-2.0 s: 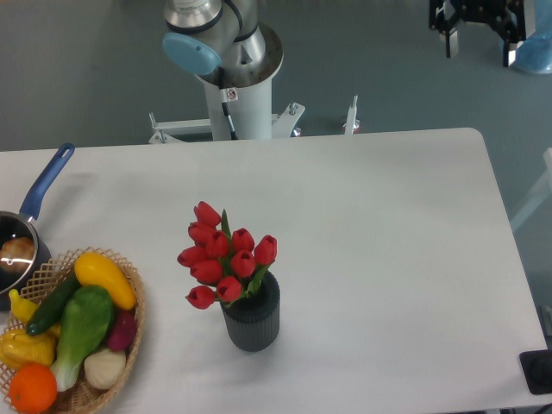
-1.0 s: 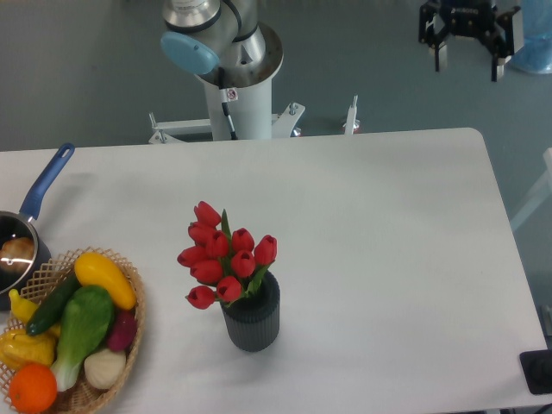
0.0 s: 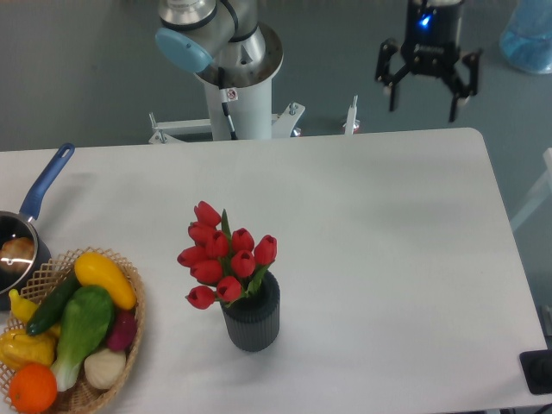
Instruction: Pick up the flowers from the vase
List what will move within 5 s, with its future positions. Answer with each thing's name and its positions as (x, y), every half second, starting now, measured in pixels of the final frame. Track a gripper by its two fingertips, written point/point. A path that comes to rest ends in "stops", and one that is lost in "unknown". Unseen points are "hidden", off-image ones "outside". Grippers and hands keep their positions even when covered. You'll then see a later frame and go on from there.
gripper: (449, 119)/(394, 110) (408, 169)/(355, 152) (356, 197)/(306, 171) (331, 209)/(283, 181) (326, 249)/(283, 216) (307, 264)/(272, 227) (286, 270)/(254, 232) (270, 279)/(239, 239) (267, 280)/(234, 240) (257, 286)/(225, 245) (250, 288)/(219, 246)

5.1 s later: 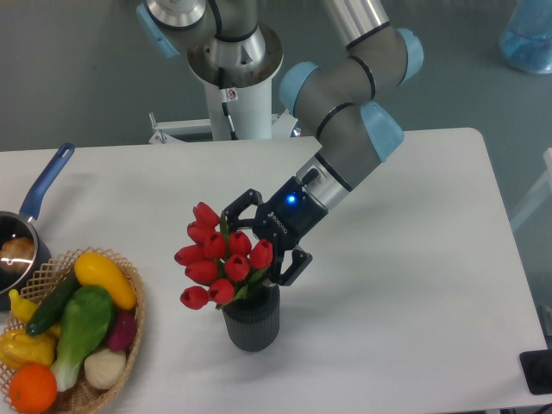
red tulip bouquet: (225, 262) (227, 262) (227, 262) (223, 262) (223, 262) (220, 263) (221, 260) (225, 252) (225, 241) (219, 226) (211, 207)
gripper: (250, 289)/(218, 247) (248, 299)/(218, 257) (245, 300)/(214, 258) (238, 297)/(217, 267) (238, 295)/(220, 270) (233, 293)/(217, 272) (231, 291)/(216, 270) (236, 284)/(220, 263) (234, 274)/(217, 253) (227, 262)/(209, 240) (219, 246)/(200, 224)

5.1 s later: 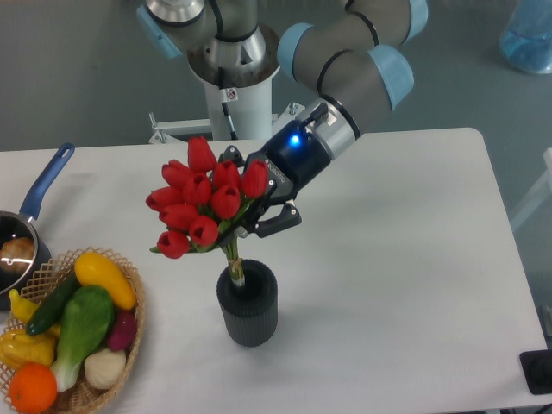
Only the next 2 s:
red tulip bouquet: (210, 205) (212, 181) (229, 168) (276, 159) (341, 155)
gripper: (219, 245)/(200, 223) (219, 223)/(197, 200) (236, 214)/(212, 191) (290, 205)/(263, 184) (365, 193)/(335, 176)

